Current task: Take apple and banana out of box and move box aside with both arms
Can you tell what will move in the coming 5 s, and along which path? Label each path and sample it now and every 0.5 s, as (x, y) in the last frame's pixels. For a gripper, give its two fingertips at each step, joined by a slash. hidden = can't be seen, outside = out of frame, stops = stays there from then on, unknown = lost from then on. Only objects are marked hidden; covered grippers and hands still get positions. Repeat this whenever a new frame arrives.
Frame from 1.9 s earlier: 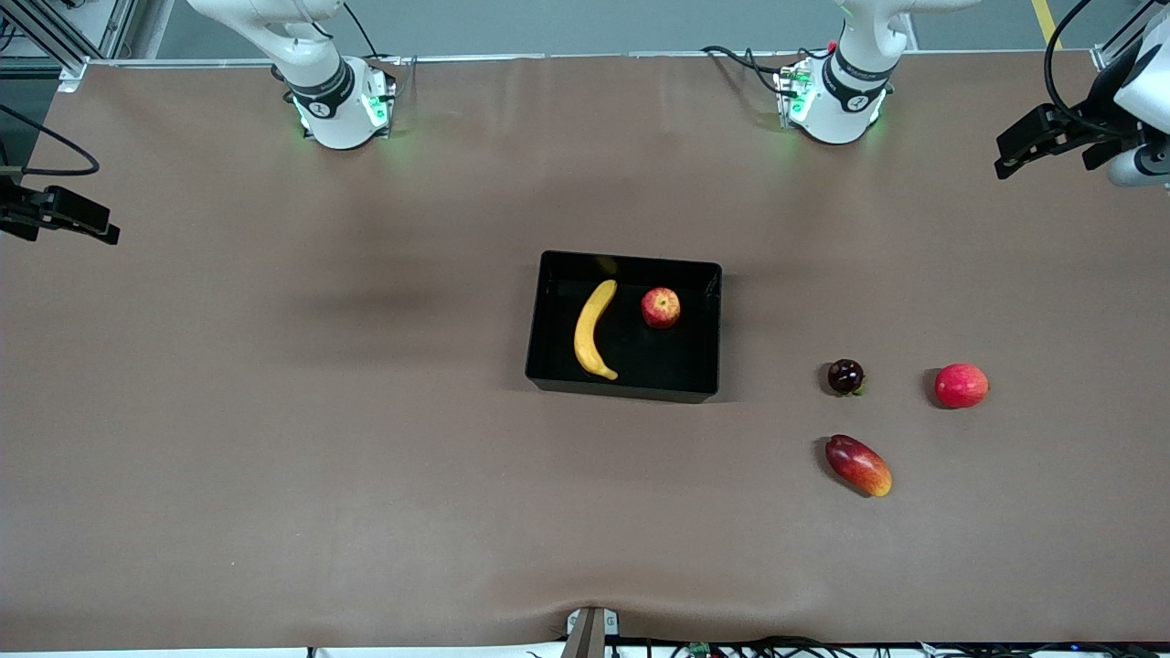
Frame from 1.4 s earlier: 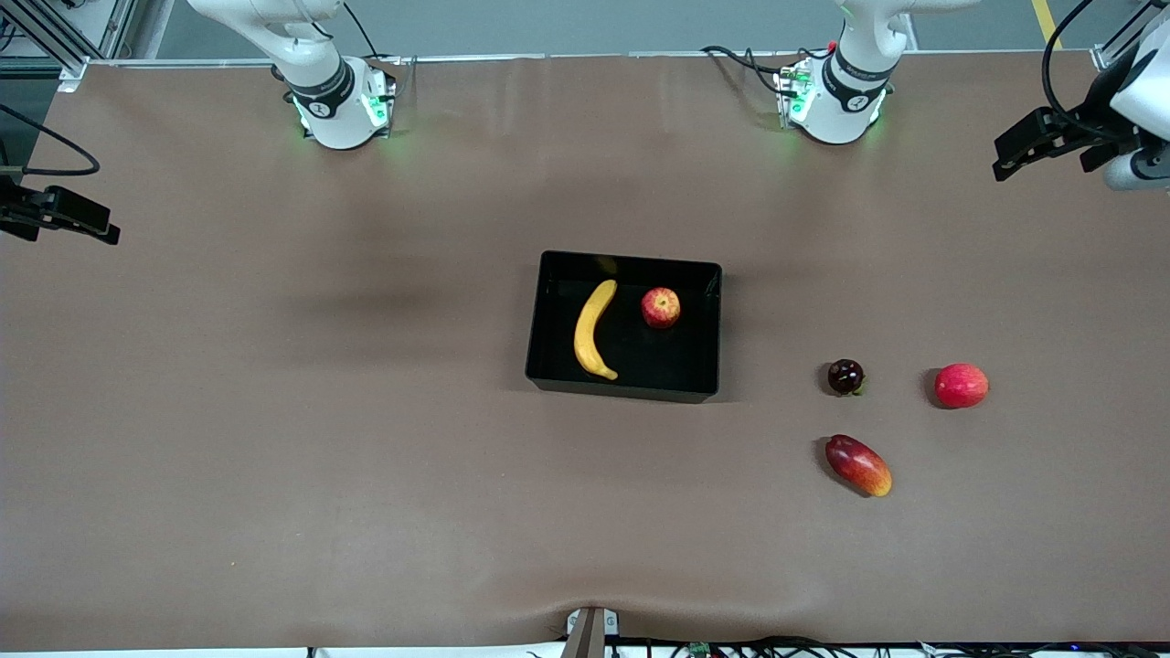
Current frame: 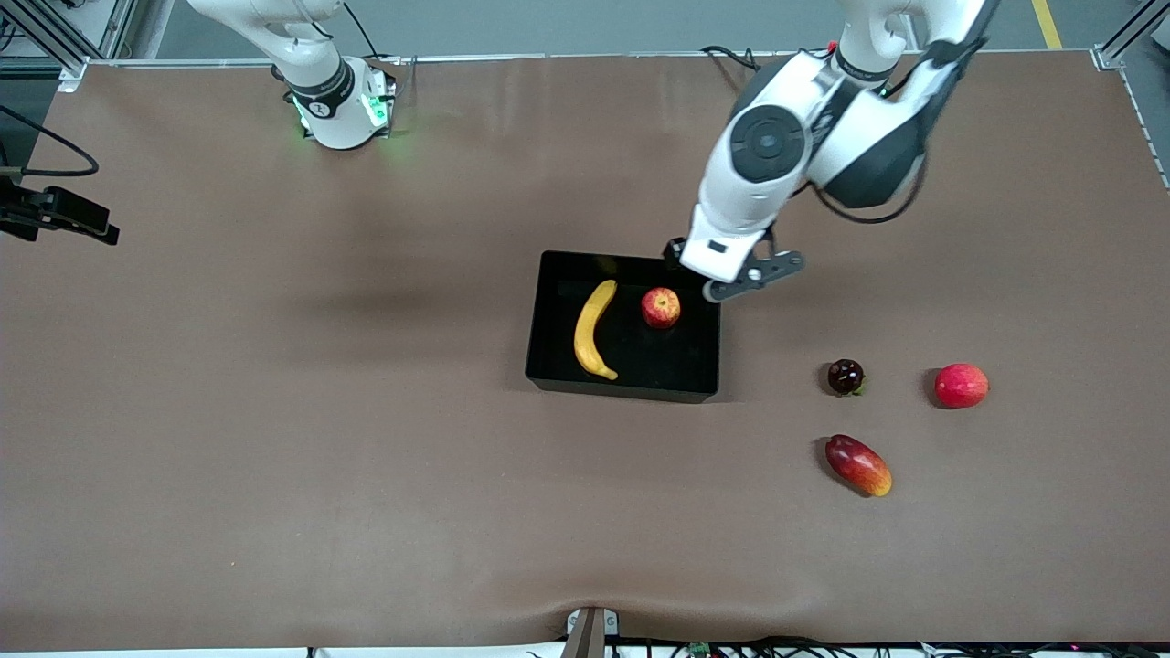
red apple: (660, 307) (660, 307) (660, 307) hidden hidden hidden (675, 344) (814, 395) (890, 414) (905, 433) (907, 427)
robot's left gripper: (683, 265)/(736, 244) (658, 282)/(705, 262) (649, 305)/(695, 287) (643, 314)/(689, 298) (641, 314)/(686, 298) (644, 317)/(676, 306) (664, 348)/(700, 333) (796, 396)/(837, 384) (881, 418)/(922, 411) (893, 435)/(932, 431) (894, 427)/(931, 422)

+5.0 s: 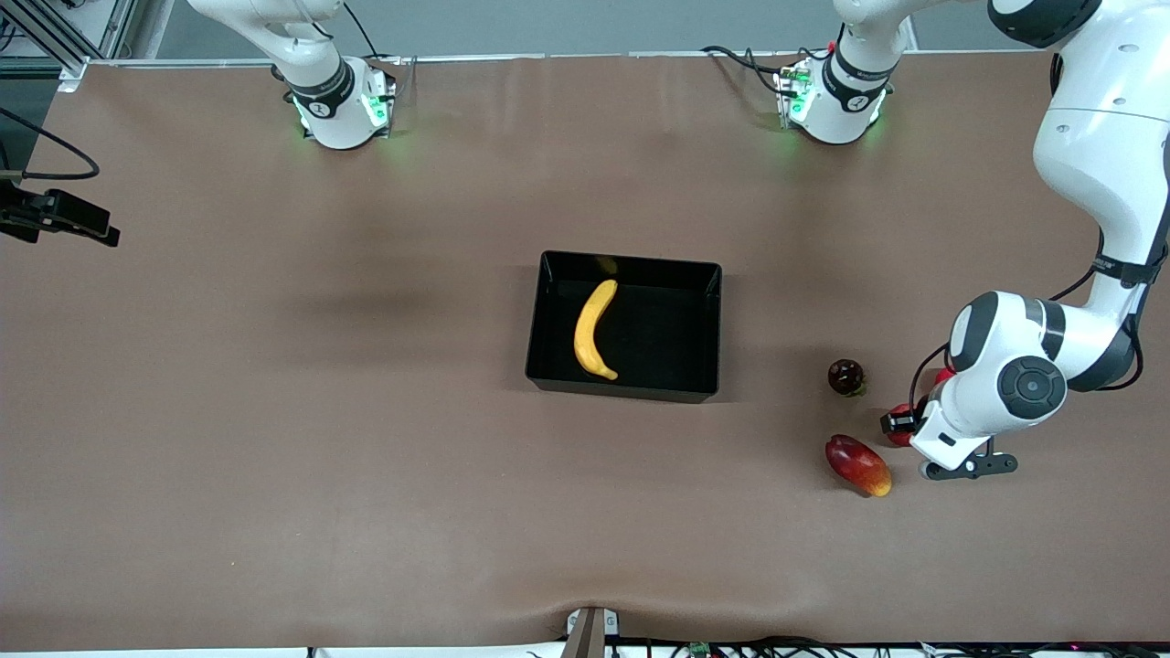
robot's left gripper: (893, 427)/(930, 422) (888, 427)/(935, 420) (876, 427)/(931, 422) (769, 394)/(826, 391) (646, 343)/(700, 343) (594, 337)/(643, 342) (576, 336)/(622, 342) (581, 339)/(601, 342) (592, 341)/(594, 342) (592, 345)/(596, 346) (579, 357)/(602, 360)
robot's right gripper: (47, 244)/(119, 247) (46, 245)/(118, 247) (46, 245)/(118, 247) (45, 245)/(118, 247) (45, 245)/(117, 247) (43, 249)/(116, 251) (58, 251)/(128, 251) (62, 254)/(131, 254) (66, 258)/(134, 259) stops

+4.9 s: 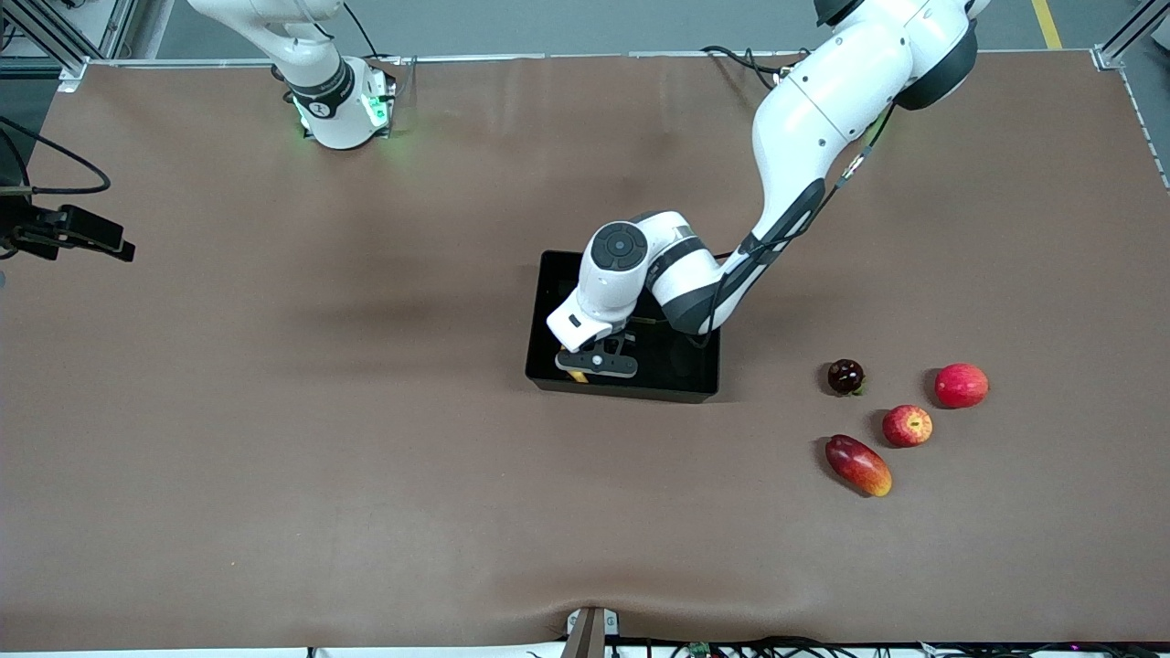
yellow banana: (589, 331) (589, 331) (589, 331) (589, 331) (589, 331) (589, 331) (589, 331) (585, 328) (590, 333) (602, 342) (612, 347)
robot's left gripper: (582, 356)/(598, 357) (567, 356)/(615, 362) (563, 350)/(610, 355) (561, 357)/(609, 363) (559, 356)/(607, 362) (557, 350)/(604, 356) (550, 346)/(596, 354) (547, 342)/(592, 350) (554, 344)/(581, 349) (572, 362)/(584, 364) (594, 373)/(598, 373)

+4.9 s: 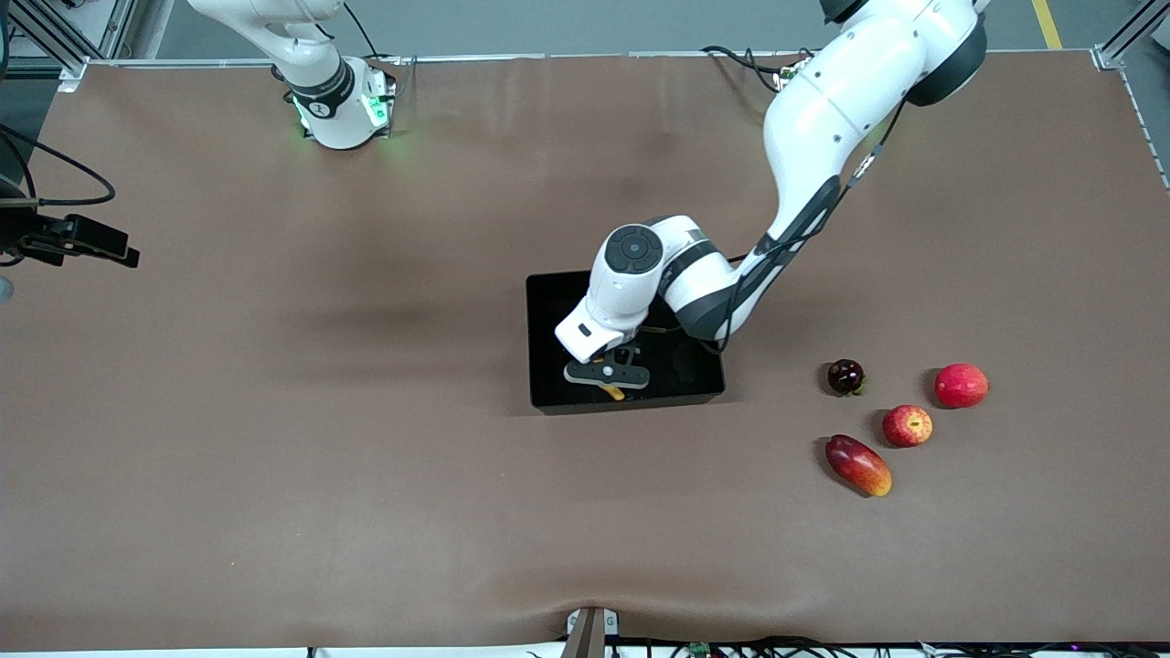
yellow banana: (611, 349) (618, 336) (720, 360) (888, 405) (988, 429) (994, 445) (979, 459) (976, 469) stops
black box: (625, 338) (625, 338) (625, 338) (625, 338) (625, 338) (625, 338) (625, 338) (594, 348) (485, 360) (350, 363) (246, 360)
robot's left gripper: (592, 371)/(596, 371) (595, 357)/(600, 357) (686, 377)/(691, 377) (854, 423)/(859, 424) (957, 440)/(962, 441) (1006, 475)/(1011, 478) (951, 476)/(955, 478) (940, 473)/(972, 491) (959, 484)/(1015, 512) (1029, 444)/(1097, 473) (1070, 362)/(1150, 374)
robot's right gripper: (71, 267)/(139, 267) (78, 270)/(145, 270) (133, 285)/(196, 279) (265, 333)/(320, 320) (413, 345)/(465, 339) (506, 350)/(554, 347) (530, 349)/(552, 349) (513, 344)/(516, 345) (396, 352)/(399, 352) (224, 370)/(227, 369) (166, 365)/(168, 365)

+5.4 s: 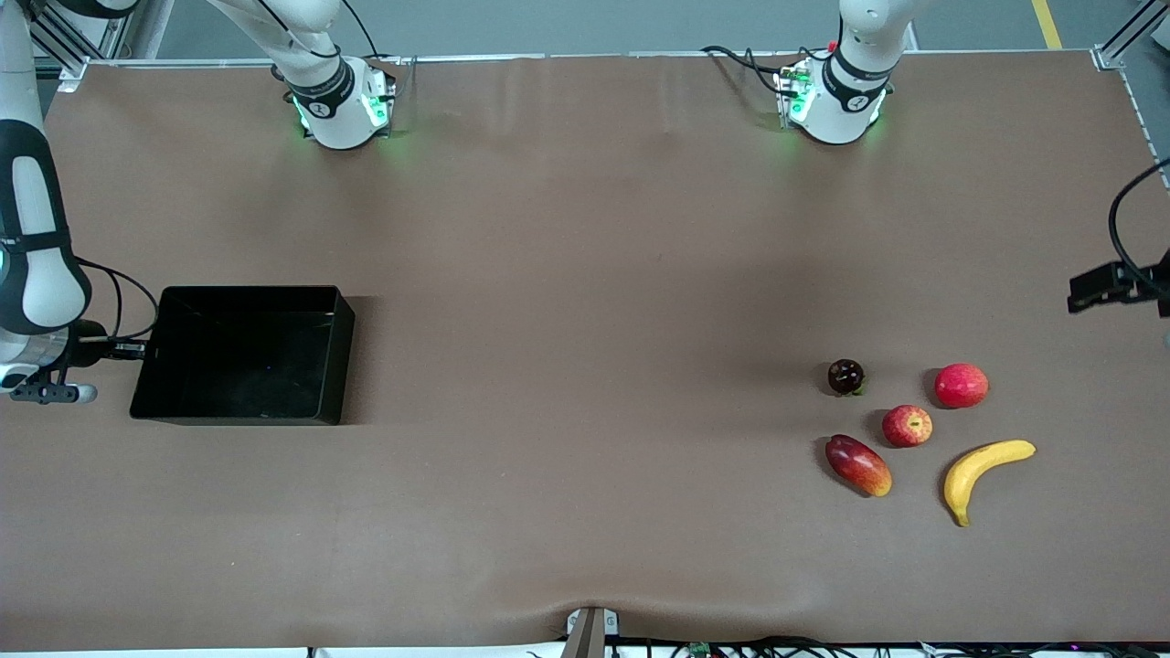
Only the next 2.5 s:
robot's left gripper: (1073, 307)/(1157, 310) (1047, 248)/(1130, 247) (1030, 213)/(1107, 205) (1029, 207)/(1108, 200) (1023, 208)/(1103, 202) (1019, 211)/(1101, 207)
robot's right gripper: (165, 362)/(169, 362) (121, 375)/(153, 371) (72, 390)/(130, 370) (86, 329)/(154, 313) (58, 258)/(136, 244) (75, 243)/(153, 227)

